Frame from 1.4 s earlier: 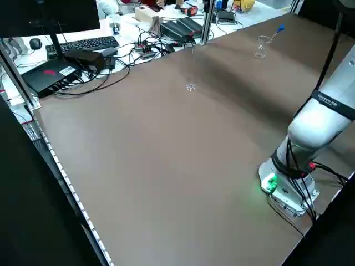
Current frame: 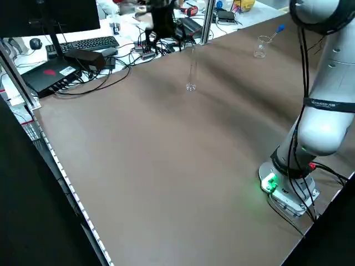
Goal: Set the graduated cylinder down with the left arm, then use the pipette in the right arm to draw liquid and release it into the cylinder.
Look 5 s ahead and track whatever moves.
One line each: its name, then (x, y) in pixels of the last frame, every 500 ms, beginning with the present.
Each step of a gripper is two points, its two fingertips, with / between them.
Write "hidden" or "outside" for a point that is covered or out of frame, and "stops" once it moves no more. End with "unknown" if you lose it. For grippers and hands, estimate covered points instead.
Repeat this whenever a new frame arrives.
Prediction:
left gripper: (150, 50)/(181, 50) (156, 56)/(182, 60) (162, 62)/(183, 70) (169, 67)/(185, 79) (178, 64)/(195, 75) (183, 63)/(199, 74) (187, 63)/(202, 74) (188, 64)/(201, 73) (189, 66)/(197, 72) (190, 67)/(196, 72) (193, 66)/(198, 70)

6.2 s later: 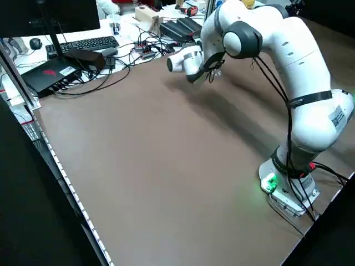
clear glass graduated cylinder: (222, 55) (239, 53) (249, 53) stops
left gripper: (219, 53)/(225, 57) (236, 52)/(242, 55) (246, 51)/(253, 56) (244, 51)/(256, 58) (238, 51)/(253, 61) (218, 51)/(236, 61) (209, 48)/(229, 51) (201, 44)/(223, 41) outside outside outside
right gripper: (280, 25)/(284, 28) (280, 25)/(284, 28) (280, 24)/(284, 27) (280, 22)/(284, 26) (280, 20)/(285, 23) (281, 14)/(285, 18) (281, 11)/(286, 14) (281, 7)/(286, 11) (282, 4)/(287, 8) (283, 3)/(288, 5) (284, 1)/(289, 3)

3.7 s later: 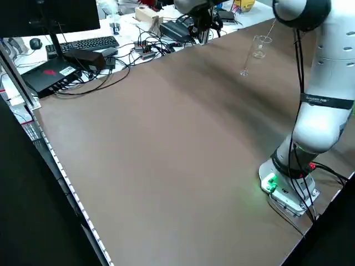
glass pipette with blue bulb: (273, 24) (275, 22) (276, 20) (277, 19) (277, 17) (278, 16) (278, 15) (278, 14) (274, 13) (271, 13) (270, 13)
right gripper: (281, 6)/(286, 9) (282, 4)/(287, 6) (284, 2)/(289, 4) (285, 0)/(290, 2) outside outside outside outside outside outside outside

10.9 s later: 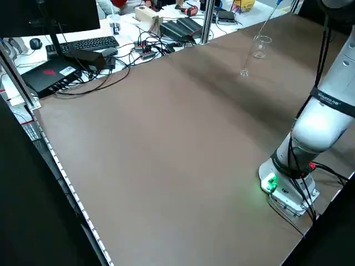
glass pipette with blue bulb: (270, 17) (270, 16) (270, 15) (272, 14) (274, 12) (276, 9) (277, 4) (276, 9) (274, 19) (272, 30) (270, 33)

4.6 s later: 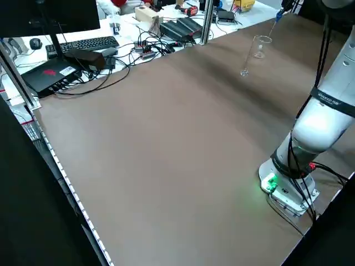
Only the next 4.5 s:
glass pipette with blue bulb: (271, 32) (270, 33) (269, 35) (268, 36) (265, 36) (263, 36) stops
right gripper: (277, 14)/(282, 17) (276, 15)/(281, 18) (275, 17)/(280, 20) (274, 17)/(280, 20) (279, 13)/(285, 17) (283, 9)/(290, 14) outside outside outside outside

